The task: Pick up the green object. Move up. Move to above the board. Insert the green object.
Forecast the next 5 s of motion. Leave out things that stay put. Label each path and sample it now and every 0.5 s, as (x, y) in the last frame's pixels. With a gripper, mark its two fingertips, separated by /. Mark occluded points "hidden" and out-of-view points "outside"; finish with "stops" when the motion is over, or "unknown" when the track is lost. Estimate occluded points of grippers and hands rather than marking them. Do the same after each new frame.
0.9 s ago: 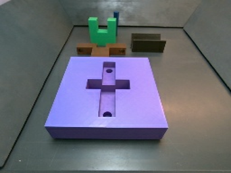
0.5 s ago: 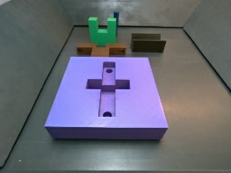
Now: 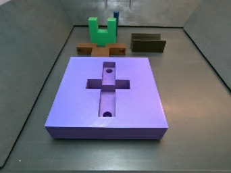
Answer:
gripper: (129, 6)/(106, 6) (128, 19)/(105, 19) (125, 23)/(103, 23) (125, 25)/(104, 24) (125, 26)/(104, 25) (120, 28)/(107, 27) (118, 28)/(108, 27) (118, 28)/(108, 28) (116, 28)/(107, 28) (117, 14)/(107, 14) outside

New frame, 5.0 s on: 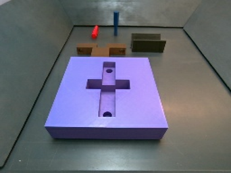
green U-shaped block: hidden hidden hidden hidden (99, 16) (107, 42) (111, 60) (109, 66) (109, 67) (107, 71) (107, 78)
gripper: outside outside outside outside outside (137, 34)/(117, 34) (137, 54)/(119, 54) (136, 60)/(118, 60) (134, 62)/(117, 61) (131, 66)/(114, 66) (131, 74)/(115, 74)

